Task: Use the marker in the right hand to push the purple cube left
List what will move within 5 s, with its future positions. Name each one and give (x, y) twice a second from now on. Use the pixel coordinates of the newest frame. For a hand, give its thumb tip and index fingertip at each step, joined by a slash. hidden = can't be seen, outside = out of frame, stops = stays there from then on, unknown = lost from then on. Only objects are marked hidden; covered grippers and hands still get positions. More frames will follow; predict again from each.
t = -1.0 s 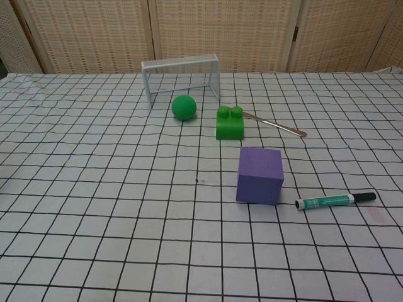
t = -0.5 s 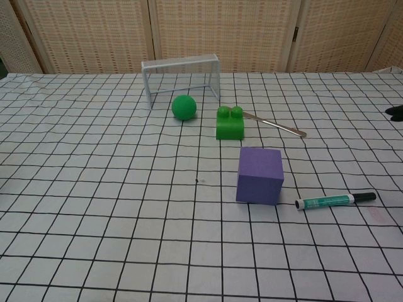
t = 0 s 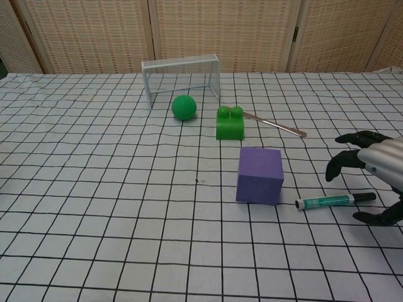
purple cube: (260, 176) (260, 176) (260, 176) (260, 176) (260, 176) (260, 176) (260, 176) (260, 176) (258, 176) (242, 176) (204, 178)
green marker with black cap: (336, 201) (336, 201) (337, 201) (341, 202) (345, 204) (349, 207) (357, 202) (363, 180) (332, 177) (299, 174) (262, 172)
right robot hand: (353, 215)/(328, 181) (333, 217)/(317, 191) (327, 211)/(318, 195) (328, 212)/(323, 199) (331, 213)/(326, 202) (335, 215)/(331, 204) (342, 209)/(338, 198) (350, 187)/(347, 176) (318, 183)/(315, 173) (284, 181)/(282, 171) (248, 179)/(245, 169)

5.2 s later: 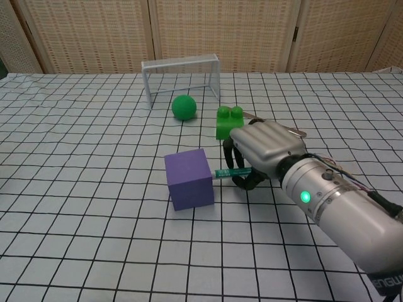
purple cube: (190, 179) (159, 189) (129, 195) (96, 200) (63, 205) (49, 207) stops
green marker with black cap: (247, 171) (217, 179) (189, 187) (157, 191) (123, 196) (110, 197) (154, 182) (250, 177) (321, 206) (321, 229) (323, 225)
right robot hand: (233, 178)/(230, 168) (206, 186)/(203, 177) (181, 195)/(178, 184) (149, 198)/(146, 188) (117, 203)/(114, 192) (105, 204)/(103, 194) (146, 190)/(143, 180) (238, 185)/(234, 175) (319, 205)/(310, 185) (361, 193)/(334, 136) outside

